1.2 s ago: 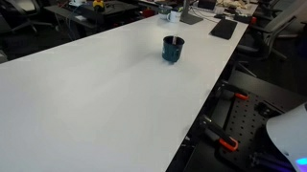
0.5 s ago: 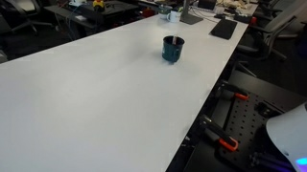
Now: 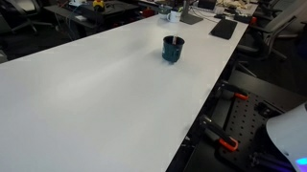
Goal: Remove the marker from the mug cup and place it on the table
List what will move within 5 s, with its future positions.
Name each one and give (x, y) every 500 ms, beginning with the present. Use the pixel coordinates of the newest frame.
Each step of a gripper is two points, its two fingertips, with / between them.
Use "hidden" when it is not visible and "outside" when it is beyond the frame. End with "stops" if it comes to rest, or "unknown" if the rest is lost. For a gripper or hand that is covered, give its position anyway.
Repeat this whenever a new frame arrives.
gripper: (185, 0)/(173, 7) (180, 3)/(169, 13) (183, 13)/(170, 20) (181, 19)/(167, 25) (177, 25)/(163, 31) (175, 28)/(161, 34) (175, 33)/(161, 39) (174, 34)/(163, 38) (171, 35)/(169, 36) (171, 36)/(170, 36) (171, 33)/(171, 33)

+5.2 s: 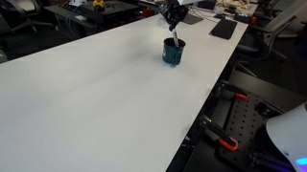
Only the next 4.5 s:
white marker with orange cap: (176, 41) (176, 32) (169, 20) (160, 8) (138, 9) (120, 27) (123, 50) (131, 57) (133, 59) (135, 59)
gripper: (172, 30)/(172, 30) (173, 19)/(172, 20) (166, 2)/(165, 2) outside outside (105, 16)/(105, 16) (113, 44)/(113, 45) (118, 55)/(118, 56) (126, 54)/(126, 59) (128, 53)/(127, 58)

